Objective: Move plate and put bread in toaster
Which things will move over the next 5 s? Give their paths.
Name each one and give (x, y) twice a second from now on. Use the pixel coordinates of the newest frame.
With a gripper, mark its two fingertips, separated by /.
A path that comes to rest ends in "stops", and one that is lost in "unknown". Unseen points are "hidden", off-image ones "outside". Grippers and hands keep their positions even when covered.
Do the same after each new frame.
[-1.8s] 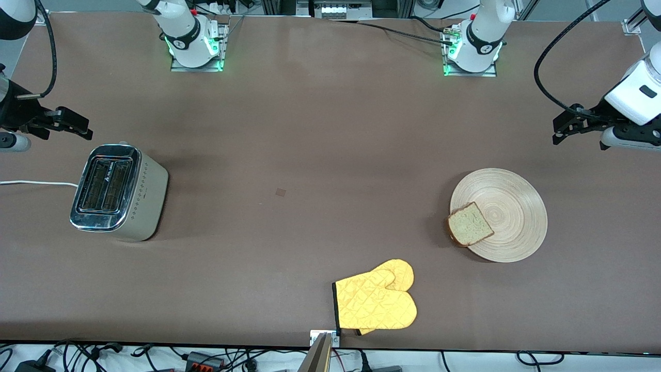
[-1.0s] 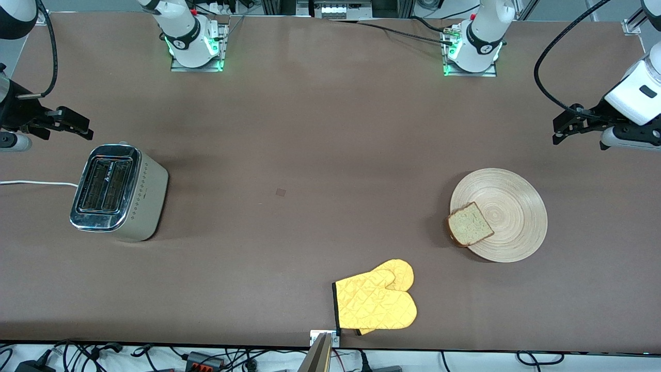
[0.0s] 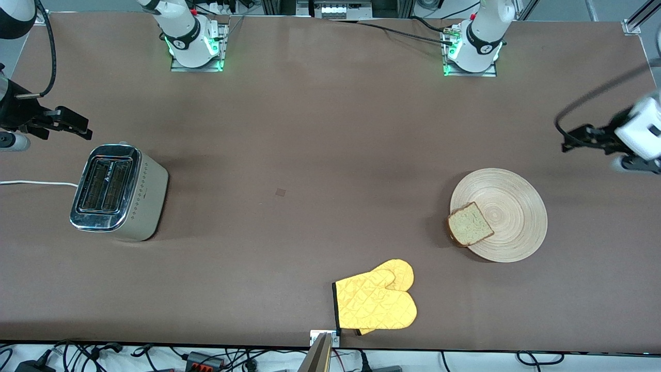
round wooden plate: (499, 215) (499, 215) (499, 215) (499, 215) (499, 215) (499, 215) (485, 210) (441, 193) (375, 188) (327, 177) (316, 173)
slice of bread: (470, 224) (470, 224) (470, 224) (470, 224) (470, 224) (469, 225) (452, 218) (408, 192) (341, 184) (295, 173) (285, 168)
robot's left gripper: (566, 149)/(605, 152) (589, 178)/(611, 180) (580, 199)/(586, 204) (553, 210)/(554, 214) (539, 214)/(541, 217) (533, 215)/(534, 216) (531, 212)/(531, 213) (486, 198)/(486, 199) (406, 209)/(406, 210) (356, 190)/(357, 192) (345, 186)/(346, 188)

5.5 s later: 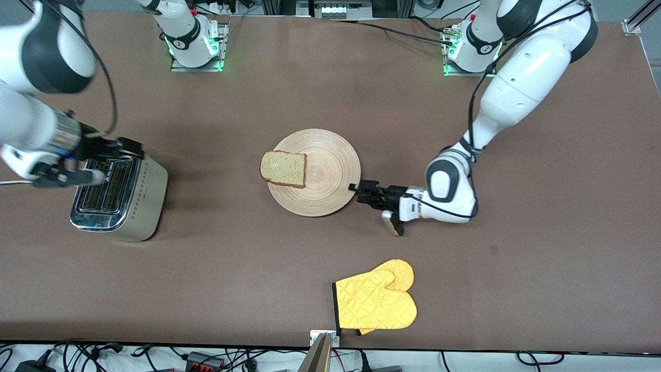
slice of bread: (283, 168) (283, 168) (283, 168) (283, 168) (283, 168) (284, 169) (267, 175) (222, 186) (162, 183) (103, 181) (102, 177)
robot's left gripper: (348, 187)/(355, 197) (413, 190)/(420, 209) (473, 198)/(485, 222) (519, 176)/(546, 199) (536, 141)/(577, 153) (551, 134)/(594, 140) (548, 133)/(592, 138) (554, 135)/(598, 138) (557, 136)/(599, 138) (556, 135)/(599, 137) (561, 131)/(605, 133)
robot's right gripper: (103, 157)/(137, 155) (167, 179)/(197, 174) (218, 182)/(243, 178) (241, 172)/(262, 172) (251, 169)/(271, 169) (259, 167)/(270, 167) (265, 168)/(267, 168) (195, 180)/(198, 180) (108, 177)/(112, 177) (74, 172)/(79, 172) (80, 166)/(84, 166)

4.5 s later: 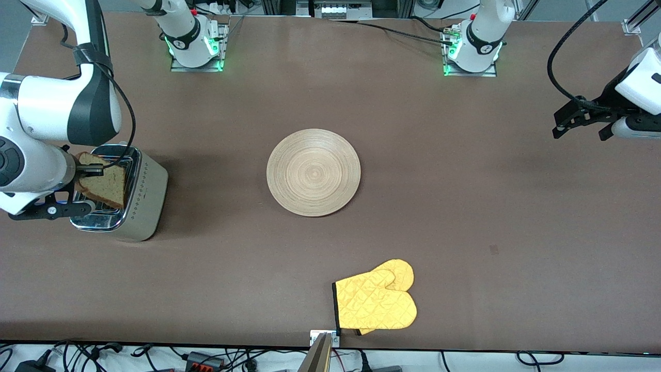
robot's right gripper: (75, 172)/(79, 172) (80, 166)/(84, 166) (81, 163)/(85, 164) (85, 157)/(89, 157) (91, 166)/(95, 166) (99, 177)/(102, 177) (103, 181)/(106, 181) (96, 183)/(115, 185) (46, 180)/(87, 184) (35, 177)/(78, 180) (41, 179)/(83, 182)

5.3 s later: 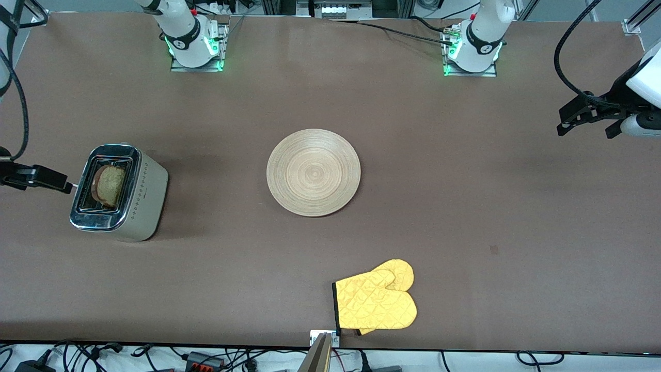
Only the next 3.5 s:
robot's right gripper: (25, 184)/(66, 188) (29, 174)/(69, 177) (41, 154)/(79, 156) (45, 144)/(83, 146) stops

